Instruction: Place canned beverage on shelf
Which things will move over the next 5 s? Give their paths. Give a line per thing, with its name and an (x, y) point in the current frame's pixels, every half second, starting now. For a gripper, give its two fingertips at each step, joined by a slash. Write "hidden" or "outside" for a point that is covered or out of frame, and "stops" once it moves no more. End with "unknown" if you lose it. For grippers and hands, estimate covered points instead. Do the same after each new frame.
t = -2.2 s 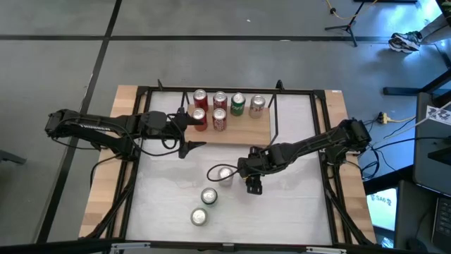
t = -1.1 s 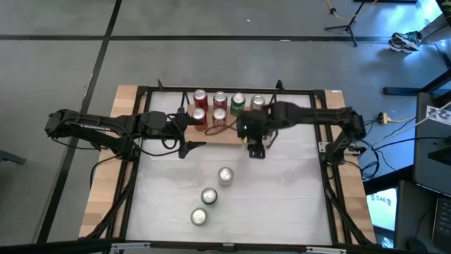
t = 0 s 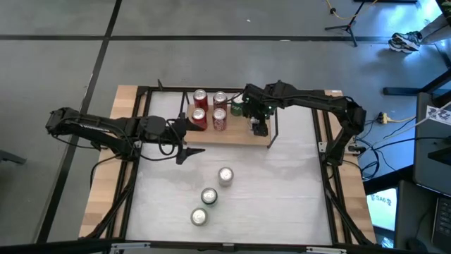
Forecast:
robot's left gripper: (205, 130)/(206, 149) (205, 131)/(206, 149) (205, 130)/(206, 149) (205, 130)/(206, 149) (205, 130)/(206, 149) (205, 130)/(206, 149) (206, 133)/(205, 152) (206, 141)/(204, 162) (218, 171)/(214, 193) (219, 183)/(215, 204) (216, 183)/(213, 203)
robot's right gripper: (253, 129)/(254, 116) (253, 128)/(254, 115) (253, 128)/(254, 115) (253, 128)/(253, 115) (254, 129)/(254, 115) (254, 129)/(254, 113) (251, 126)/(251, 109) (245, 131)/(244, 113) (238, 151)/(235, 131) (234, 168)/(229, 147) (233, 178)/(226, 157)

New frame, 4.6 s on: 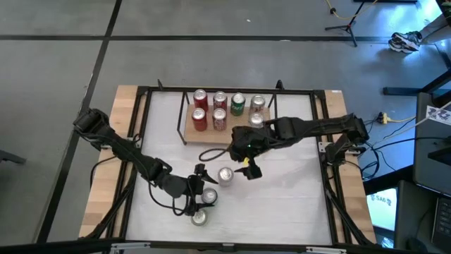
green soda can: (209, 197) (209, 197) (209, 197) (209, 197) (209, 197) (209, 197) (209, 196) (208, 187) (208, 172) (209, 160) (208, 156)
robot's left gripper: (218, 184)/(215, 205) (215, 183)/(212, 203) (212, 183)/(209, 203) (213, 185)/(210, 205) (213, 187)/(210, 204) (213, 189)/(210, 203) (212, 188)/(210, 203) (210, 180)/(208, 194) (210, 163)/(210, 177) (211, 150)/(213, 163) (210, 144)/(213, 156)

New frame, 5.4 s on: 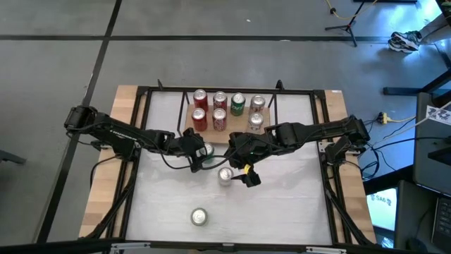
robot's left gripper: (207, 145)/(210, 157) (206, 144)/(210, 157) (206, 143)/(211, 157) (206, 143)/(210, 158) (197, 141)/(198, 157) (189, 141)/(187, 159) (188, 137)/(188, 155) stops
robot's right gripper: (231, 178)/(224, 156) (231, 178)/(224, 156) (231, 178)/(224, 156) (231, 178)/(224, 156) (220, 169)/(217, 147) (203, 151)/(203, 130) (200, 157)/(200, 138) (205, 159)/(205, 141) (207, 163)/(202, 145) (208, 162)/(203, 145) (207, 162)/(204, 149)

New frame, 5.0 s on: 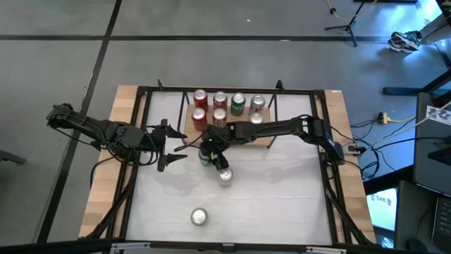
green soda can: (206, 155) (210, 157) (219, 152) (229, 147) (235, 131) (234, 125) (236, 122) stops
robot's right gripper: (208, 162)/(204, 149) (210, 161)/(207, 148) (222, 157)/(219, 143) (233, 154)/(231, 139) (234, 135)/(234, 121) (233, 128)/(234, 115) (235, 124)/(237, 111) (235, 126)/(237, 113) stops

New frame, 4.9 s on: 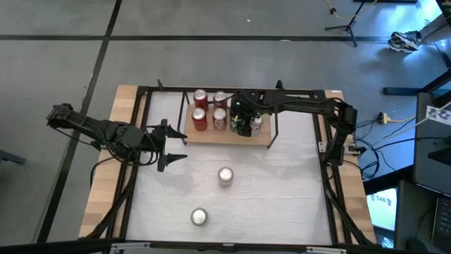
robot's right gripper: (236, 128)/(238, 113) (236, 128)/(238, 113) (236, 128)/(238, 113) (236, 128)/(238, 113) (240, 125)/(242, 109) (234, 124)/(236, 107) (230, 160)/(228, 141) (222, 170)/(229, 152) (217, 172)/(229, 158) (216, 171)/(230, 160) (216, 174)/(230, 164)

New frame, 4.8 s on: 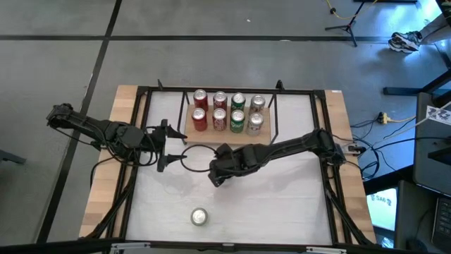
silver soda can: hidden hidden hidden hidden hidden hidden hidden hidden (221, 155) (222, 149) (223, 138)
robot's left gripper: (188, 138)/(188, 156) (188, 138)/(188, 156) (188, 138)/(188, 156) (188, 138)/(188, 156) (188, 138)/(188, 156) (188, 138)/(188, 156) (187, 139)/(186, 157) (180, 135)/(178, 153) stops
robot's right gripper: (216, 173)/(230, 162) (215, 176)/(230, 166) (217, 178)/(231, 168) (219, 180)/(233, 169) (220, 179)/(231, 169) (220, 181)/(229, 170) (220, 185)/(226, 173) (216, 183)/(220, 169) (221, 172)/(221, 157) (224, 153)/(223, 139) (227, 139)/(225, 126)

